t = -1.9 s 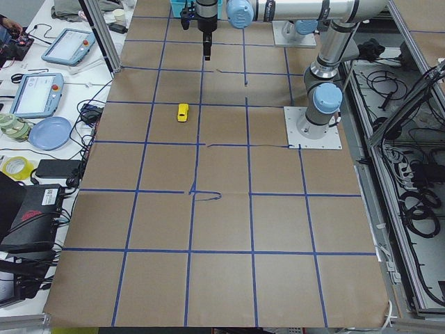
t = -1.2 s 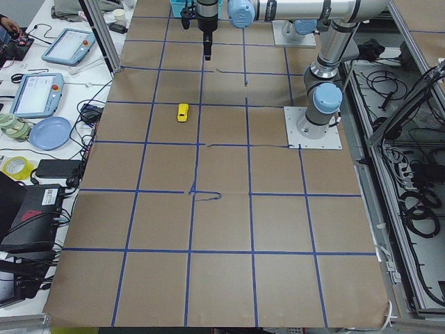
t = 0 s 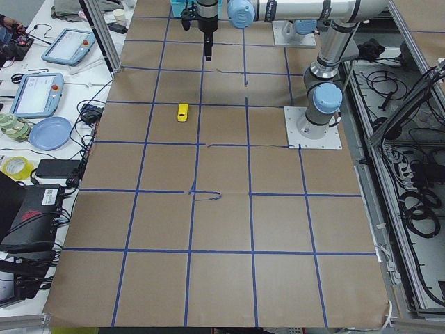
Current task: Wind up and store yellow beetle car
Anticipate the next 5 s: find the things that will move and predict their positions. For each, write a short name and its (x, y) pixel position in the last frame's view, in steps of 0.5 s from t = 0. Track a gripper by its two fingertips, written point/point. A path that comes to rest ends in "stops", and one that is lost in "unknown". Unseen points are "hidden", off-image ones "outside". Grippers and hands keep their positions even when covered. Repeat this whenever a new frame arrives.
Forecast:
yellow beetle toy car: (183, 113) (183, 113) (183, 113) (183, 113) (183, 113) (183, 113) (183, 113) (183, 113) (183, 112) (182, 111) (183, 103)
robot's left gripper: (209, 61)/(209, 46) (209, 62)/(209, 47) (209, 63)/(209, 48) (203, 67)/(203, 53) (196, 79)/(188, 66) (197, 91)/(181, 83) (195, 100)/(177, 96) (192, 108)/(175, 106) (191, 113)/(178, 111) (187, 112)/(180, 111) (186, 100)/(179, 99)

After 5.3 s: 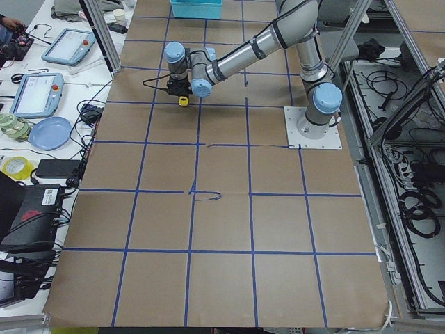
yellow beetle toy car: (184, 98) (184, 99) (183, 104) (182, 108) (184, 104) (186, 99) (187, 95) hidden hidden (204, 26) hidden
robot's left gripper: (188, 96)/(181, 96) (188, 97)/(181, 96) (187, 103)/(180, 101) (185, 111)/(178, 109) (186, 124)/(178, 122) (184, 129)/(172, 126) (182, 117)/(165, 111) (182, 96)/(168, 84) (189, 70)/(181, 59) (193, 59)/(190, 47) (205, 59)/(203, 45)
robot's right gripper: outside outside outside outside outside outside outside outside outside outside (193, 6)/(203, 0)

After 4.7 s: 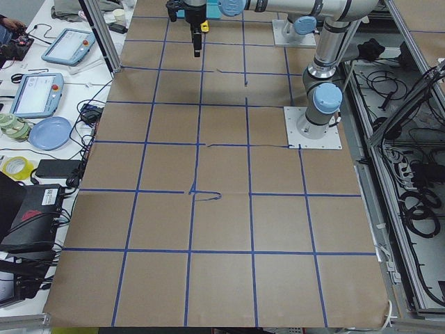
robot's left gripper: (198, 58)/(195, 44) (206, 60)/(204, 46) (209, 60)/(207, 46) (212, 61)/(211, 47) (214, 63)/(212, 49) stops
robot's right gripper: (199, 0)/outside (187, 7)/(199, 3) (186, 12)/(201, 12) (196, 16)/(210, 16) (200, 20)/(213, 19) (196, 21)/(210, 21) (199, 25)/(212, 25) (202, 28)/(211, 27) (201, 25)/(208, 25) (198, 12)/(205, 12) outside

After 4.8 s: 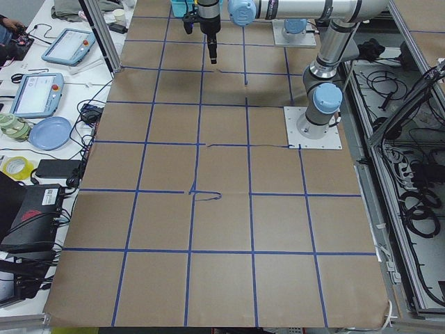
robot's right gripper: (195, 1)/(202, 0) outside outside (199, 2)/(205, 1) outside outside outside (198, 2)/outside outside outside outside

